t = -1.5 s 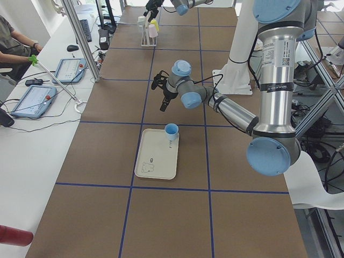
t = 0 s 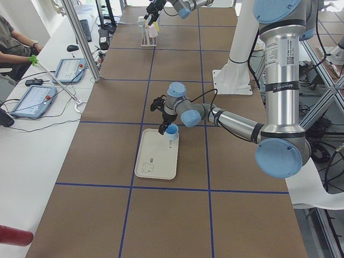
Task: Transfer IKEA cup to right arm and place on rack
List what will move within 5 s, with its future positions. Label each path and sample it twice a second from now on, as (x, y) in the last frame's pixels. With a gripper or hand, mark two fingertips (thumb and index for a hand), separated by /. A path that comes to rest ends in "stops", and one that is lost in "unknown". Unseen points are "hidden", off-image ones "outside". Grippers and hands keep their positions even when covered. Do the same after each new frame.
light blue cup: (171, 132) (171, 132) (171, 132) (171, 132) (171, 132) (171, 132) (166, 130) (161, 129) (144, 110) (125, 89) (124, 71)
robot's left gripper: (162, 134)/(169, 124) (163, 136)/(169, 127) (163, 135)/(169, 129) (164, 136)/(168, 130) (164, 136)/(168, 131) (165, 135)/(167, 132) (166, 133)/(167, 133) (159, 130)/(159, 130) (139, 114)/(139, 113) (126, 91)/(126, 90) (128, 75)/(127, 75)

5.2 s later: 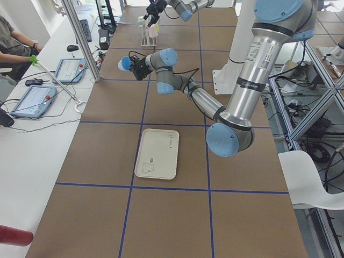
light blue cup: (125, 64) (131, 56) (138, 48) (145, 42) (151, 36) (151, 35) (152, 33) (155, 32) (156, 32) (156, 31) (151, 29)
robot's left gripper: (130, 70)/(130, 70) (134, 59)/(134, 59) (142, 54)/(142, 54) (154, 46)/(154, 46) (156, 42)/(156, 41) (155, 41)/(155, 40) (158, 38)/(158, 38) (159, 36)/(159, 36) (161, 36)/(160, 36) (163, 38)/(159, 34) (165, 41)/(159, 33)
robot's right gripper: (145, 20)/(148, 27) (146, 24)/(150, 32) (148, 23)/(152, 34) (149, 24)/(153, 34) (150, 25)/(154, 36) (150, 25)/(154, 36) (150, 26)/(154, 36) (150, 26)/(154, 36) (150, 26)/(153, 36) (150, 28)/(152, 35) (146, 24)/(149, 32)

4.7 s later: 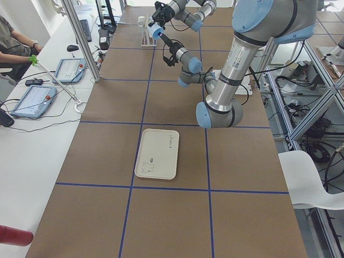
light blue cup: (155, 31) (147, 27) (138, 23) (130, 19) (132, 19) (134, 18) (136, 19) (138, 22) (140, 25) (141, 29) (142, 31)
robot's left gripper: (165, 40)/(159, 33) (164, 41)/(158, 33) (163, 43)/(158, 34) (163, 46)/(158, 37) (163, 47)/(158, 37) stops
robot's right gripper: (149, 27)/(152, 35) (141, 20)/(143, 28) (130, 20)/(133, 25) (125, 17)/(128, 18) (128, 16)/(132, 14) (130, 18)/(134, 14) (132, 20)/(136, 16) (134, 22)/(137, 19) (135, 25)/(139, 21) (136, 26)/(140, 21) (139, 24)/(142, 18)

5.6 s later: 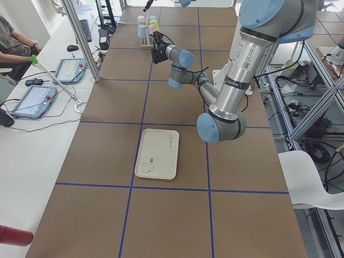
hand on the left: (35, 58)/(38, 60) (35, 58)/(38, 60) (35, 58)/(38, 60) outside outside outside outside (25, 30)/(28, 31) (30, 42)/(32, 44) (35, 55)/(37, 57) (35, 58)/(38, 60)
robot's left gripper: (154, 49)/(152, 35) (141, 62)/(142, 46) (126, 83)/(131, 70) (115, 107)/(123, 95) (107, 133)/(119, 123) (109, 156)/(120, 144) (118, 184)/(129, 169) (130, 191)/(139, 174) (139, 195)/(147, 177) (143, 191)/(150, 172) (144, 190)/(150, 171)
robot's right gripper: (144, 12)/(147, 6) (153, 5)/outside (159, 5)/outside (159, 6)/(161, 1) (163, 8)/(165, 2) (164, 8)/(166, 2) (165, 9)/(166, 3) (166, 6)/(166, 2) (167, 6)/(168, 2) (172, 7)/(171, 3) (172, 4)/(172, 0)

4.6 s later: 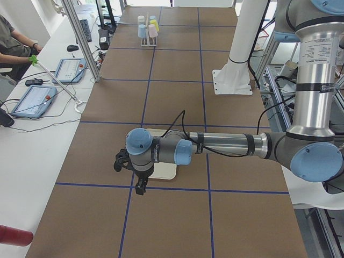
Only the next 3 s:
robot's right gripper: (172, 7)/(172, 3) (171, 3)/outside outside stops

